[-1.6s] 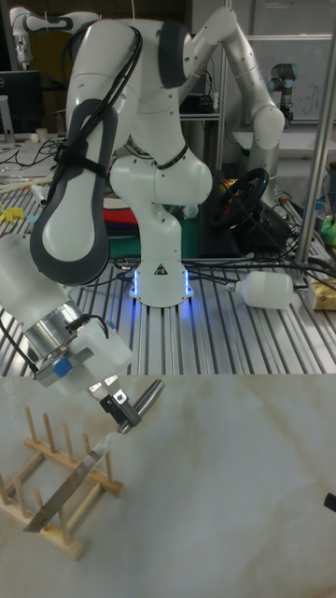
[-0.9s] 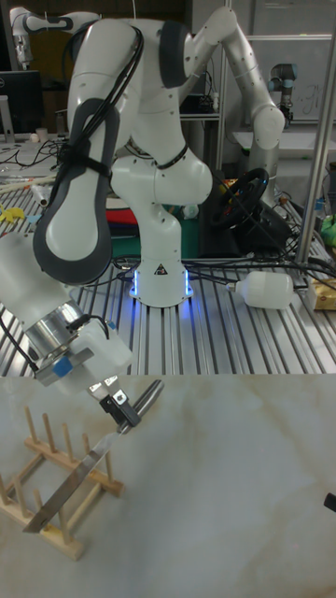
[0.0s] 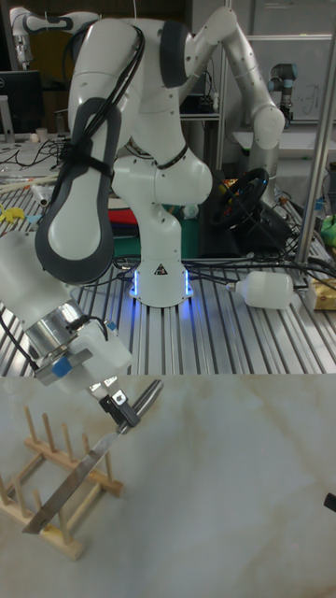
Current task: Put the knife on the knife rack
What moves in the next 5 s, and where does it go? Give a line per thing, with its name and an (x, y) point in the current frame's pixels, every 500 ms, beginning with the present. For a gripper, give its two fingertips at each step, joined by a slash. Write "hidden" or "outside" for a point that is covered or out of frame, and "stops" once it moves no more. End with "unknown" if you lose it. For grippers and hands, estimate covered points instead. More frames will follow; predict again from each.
steel kitchen knife: (94, 457) (100, 460) (105, 462) stops
robot gripper: (123, 425)/(135, 424) (119, 426)/(138, 423) (116, 427)/(141, 423) (113, 428)/(141, 423) (112, 426)/(142, 424) (116, 422)/(150, 422) (115, 418)/(154, 424) (114, 414)/(157, 426) (112, 412)/(159, 430) (109, 413)/(159, 437) (107, 414)/(159, 445)

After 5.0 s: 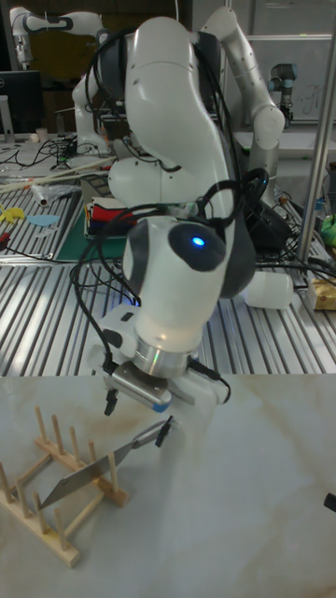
robot gripper: (107, 414)/(159, 445) (104, 419)/(153, 455) (102, 422)/(149, 461) (103, 422)/(148, 462) (103, 423)/(147, 463) (104, 424)/(147, 463) (105, 424)/(148, 464) (107, 425)/(150, 464) (108, 425)/(152, 465) (110, 426)/(154, 465) (111, 426)/(156, 466)

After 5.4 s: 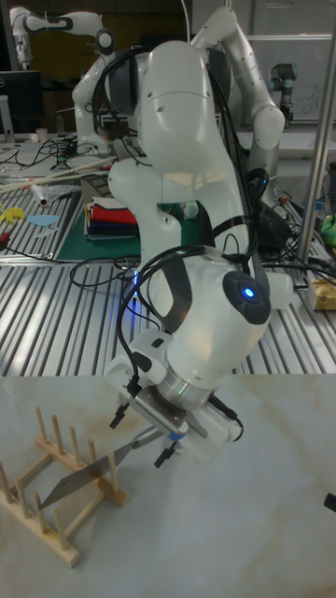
steel kitchen knife: (107, 463) (107, 463) (107, 463) (107, 463) (107, 463) (107, 463) (107, 463) (107, 463) (107, 465) (106, 467) (105, 469)
wooden peg rack: (56, 490) (56, 490) (56, 490) (56, 490) (56, 490) (56, 490) (56, 490) (56, 490) (56, 492) (57, 496) (58, 499)
robot gripper: (112, 427)/(157, 466) (112, 427)/(156, 466) (107, 428)/(152, 466) (103, 430)/(148, 467) (105, 431)/(149, 468) (105, 431)/(148, 469) (107, 434)/(145, 468) (117, 444)/(134, 458) (121, 448)/(129, 454) (120, 448)/(127, 454) (119, 449)/(125, 453)

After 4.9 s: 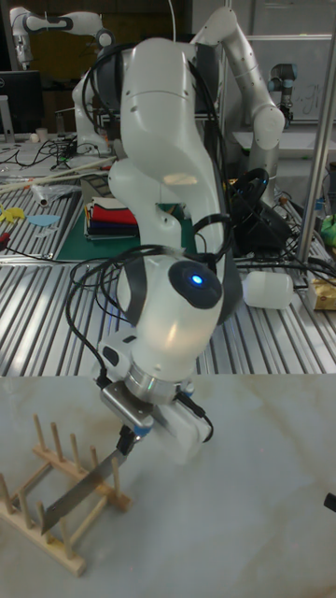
steel kitchen knife: (105, 469) (104, 470) (101, 471) (98, 476) (95, 480) (89, 485) (89, 486) (88, 486) (88, 487) (86, 488) (85, 489)
robot gripper: (119, 449)/(125, 453) (118, 448)/(125, 453) (116, 449)/(123, 454) (113, 453)/(120, 458) (110, 457)/(117, 462) (104, 461)/(111, 466) (104, 462)/(111, 467) (103, 462)/(111, 467) (103, 462)/(110, 468) (101, 462)/(108, 468) (99, 462)/(107, 468)

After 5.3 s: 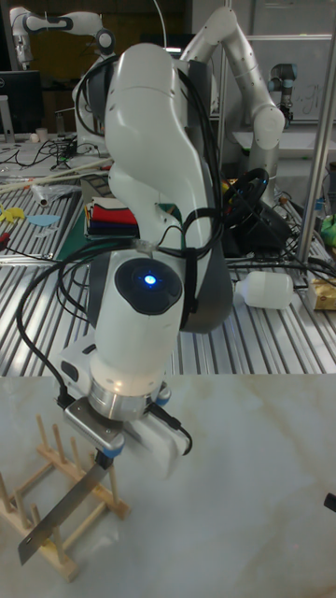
steel kitchen knife: (84, 489) (85, 490) (85, 490) (86, 491) (87, 492) (88, 492) (89, 493) (90, 494) (90, 495) stops
robot gripper: (98, 462)/(106, 468) (101, 460)/(109, 465) (105, 457)/(113, 462) (109, 454)/(117, 458) (114, 451)/(121, 455) (118, 448)/(125, 451) (122, 445)/(129, 448) (126, 441)/(134, 445) (130, 438)/(138, 441) (135, 435)/(142, 438) (139, 432)/(146, 434)

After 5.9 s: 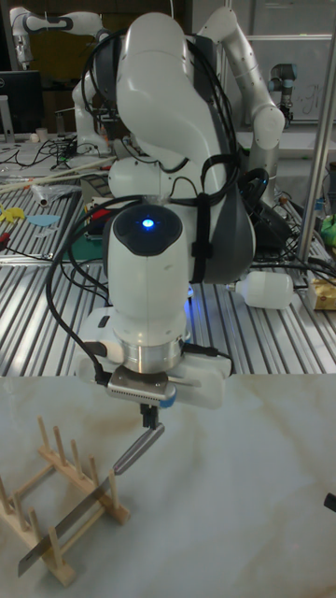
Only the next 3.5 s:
robot gripper: (146, 427)/(153, 428) (159, 411)/(166, 411) (170, 396)/(177, 396) (171, 385)/(178, 385) (173, 374)/(180, 374) (174, 366)/(181, 367) (175, 363)/(182, 363) (174, 359)/(181, 359)

